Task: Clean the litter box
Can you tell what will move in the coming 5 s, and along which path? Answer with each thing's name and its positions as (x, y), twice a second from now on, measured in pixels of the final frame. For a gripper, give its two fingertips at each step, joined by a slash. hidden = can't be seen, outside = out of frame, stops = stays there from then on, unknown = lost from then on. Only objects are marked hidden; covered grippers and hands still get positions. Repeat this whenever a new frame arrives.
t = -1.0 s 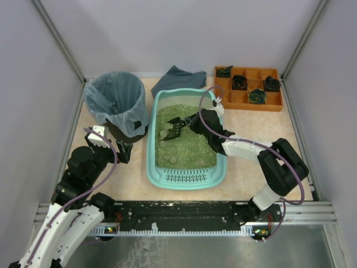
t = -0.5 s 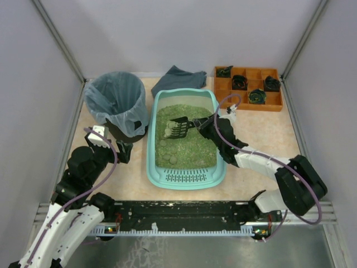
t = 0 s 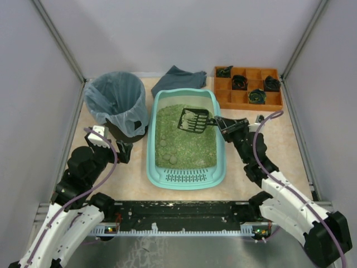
black slotted litter scoop: (197, 121) (197, 122) (196, 123) (197, 124) (191, 124) (187, 112) (167, 94) (141, 81) (127, 80) (121, 81) (117, 82)
green litter clump: (189, 116) (189, 118) (189, 121) (191, 119) (185, 120) (181, 108) (161, 91) (135, 78) (119, 81) hidden hidden
green litter clump: (185, 125) (187, 126) (188, 128) (191, 126) (187, 128) (182, 116) (163, 99) (136, 86) (124, 88) hidden hidden
robot's right gripper: (216, 117)/(216, 118) (211, 124)/(212, 125) (215, 120)/(216, 121) (214, 120)/(214, 121) (210, 118)/(210, 119) (207, 106)/(207, 107) (188, 88)/(189, 89) (159, 71)/(159, 72) (136, 70)/(138, 71) (120, 78)/(121, 77) (115, 81)/(116, 80)

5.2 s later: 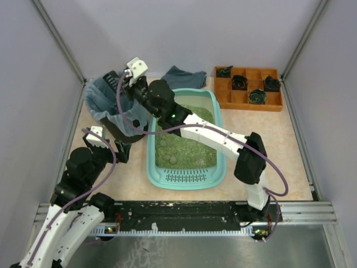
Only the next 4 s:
black slotted litter scoop: (115, 83) (153, 91) (192, 106) (204, 131) (202, 139) stops
robot's right gripper: (117, 77)/(118, 76) (155, 70)/(157, 70) (204, 99)/(206, 99) (206, 122)/(207, 121) (202, 124)/(204, 123) (198, 126)/(199, 126) (196, 127)/(211, 127) (215, 122)/(232, 122) (236, 144)/(253, 145)

